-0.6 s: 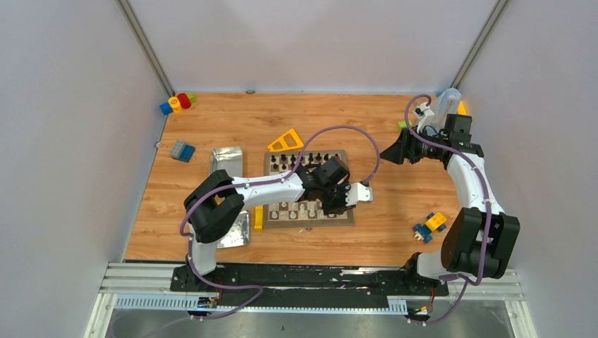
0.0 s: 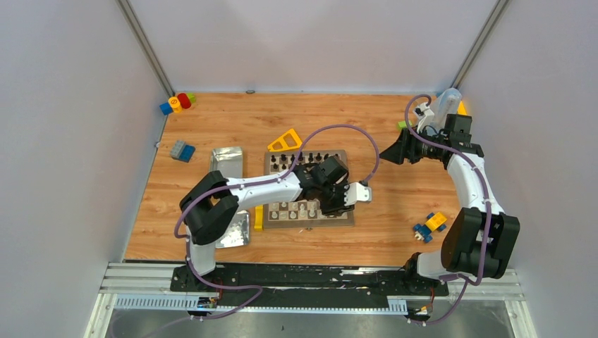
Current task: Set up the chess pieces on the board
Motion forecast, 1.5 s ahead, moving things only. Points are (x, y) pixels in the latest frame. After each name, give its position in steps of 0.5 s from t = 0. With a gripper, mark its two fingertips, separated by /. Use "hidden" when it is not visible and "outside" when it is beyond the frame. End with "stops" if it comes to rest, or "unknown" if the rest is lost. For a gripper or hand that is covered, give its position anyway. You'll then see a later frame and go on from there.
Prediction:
robot's left gripper: (341, 207)/(341, 215) (308, 155)/(315, 174) (217, 131)/(241, 141) (172, 142)/(202, 143)
robot's right gripper: (380, 155)/(390, 152) (379, 155)/(393, 151) (387, 145)/(407, 139) (395, 147)/(421, 143)

